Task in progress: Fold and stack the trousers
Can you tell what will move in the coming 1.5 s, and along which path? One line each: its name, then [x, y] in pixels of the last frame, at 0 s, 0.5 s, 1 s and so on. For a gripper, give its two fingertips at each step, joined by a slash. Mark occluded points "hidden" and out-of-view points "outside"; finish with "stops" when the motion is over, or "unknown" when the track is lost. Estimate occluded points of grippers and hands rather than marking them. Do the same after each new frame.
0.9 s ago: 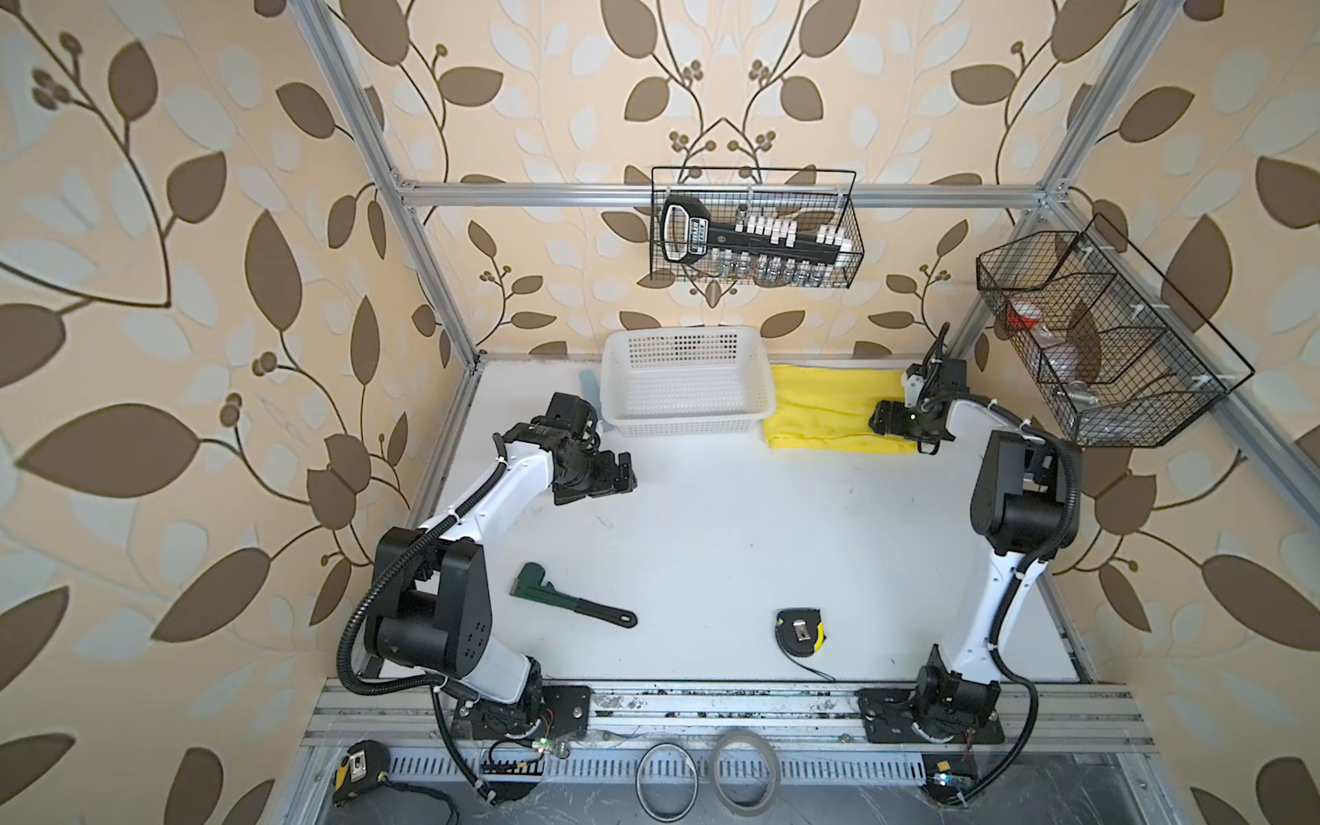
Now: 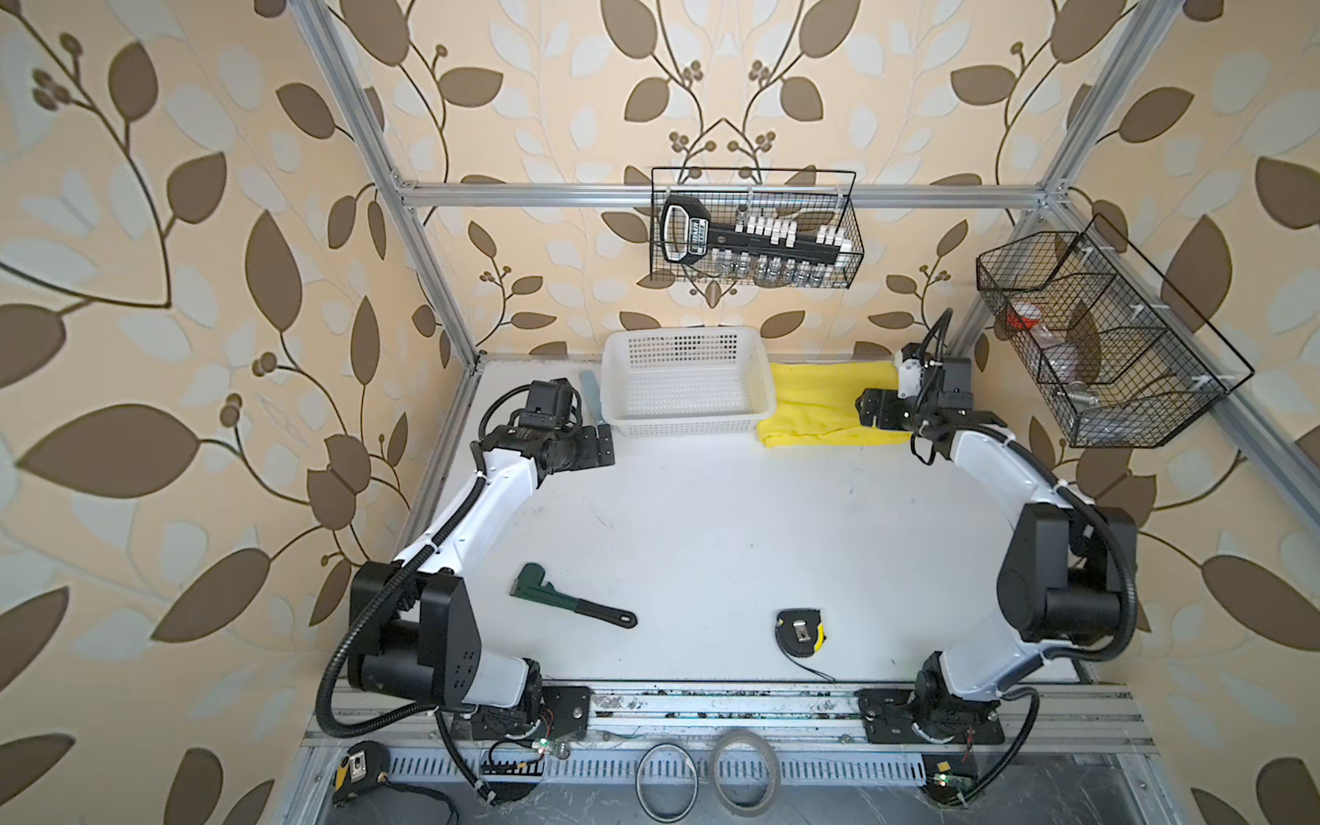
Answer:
left gripper: [615, 458]/[610, 429] [582, 472]/[577, 443] [584, 489]/[580, 462] [577, 487]/[573, 459]
right gripper: [860, 421]/[860, 398] [852, 507]/[854, 478] stops

